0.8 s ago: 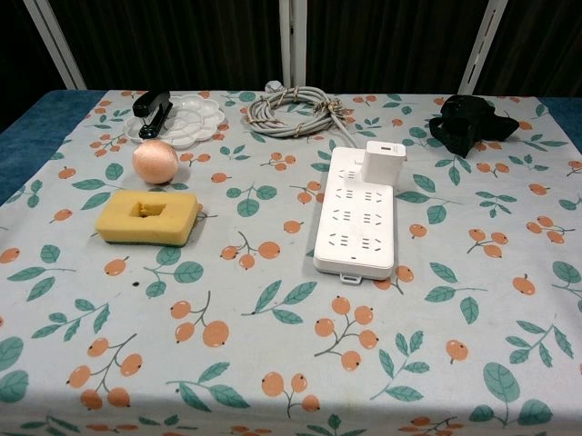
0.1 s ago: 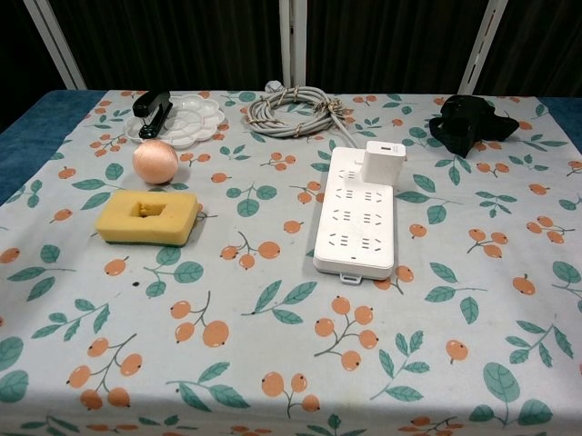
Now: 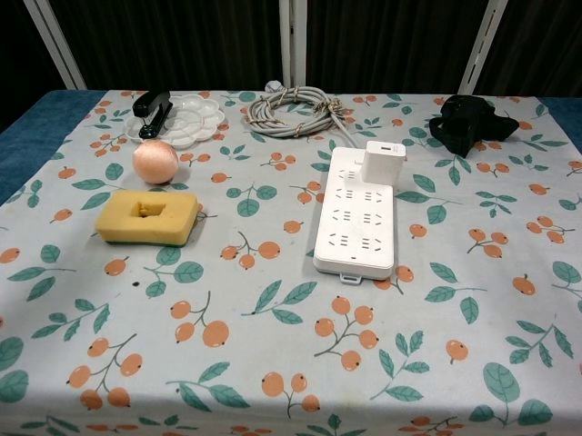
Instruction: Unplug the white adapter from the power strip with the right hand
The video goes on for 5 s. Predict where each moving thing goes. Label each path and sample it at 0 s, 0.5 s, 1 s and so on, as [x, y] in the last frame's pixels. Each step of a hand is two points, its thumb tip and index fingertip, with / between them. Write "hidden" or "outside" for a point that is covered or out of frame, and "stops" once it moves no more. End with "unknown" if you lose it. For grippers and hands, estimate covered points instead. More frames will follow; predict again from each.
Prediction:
white adapter: [383, 163] [383, 163] [383, 163] [384, 163] [383, 163] [386, 163] [392, 161] [398, 158] [406, 138] [458, 172] [425, 175]
left hand: outside [197, 283]/[296, 201] [279, 314]/[367, 251] [292, 318]/[371, 253] [295, 317]/[371, 252] [290, 312]/[363, 247] [286, 309]/[358, 244] [287, 307]/[357, 243] [285, 309]/[356, 243] [248, 237]/[317, 155] [53, 134]/[84, 53]
right hand: outside [470, 116]/[436, 62] [405, 163]/[380, 124] [391, 171]/[368, 148] [383, 175]/[361, 160] [385, 176]/[363, 161] [392, 175]/[369, 159] [399, 171]/[376, 154] [406, 151]/[383, 134] [458, 181]/[433, 169] [509, 164]/[473, 123]

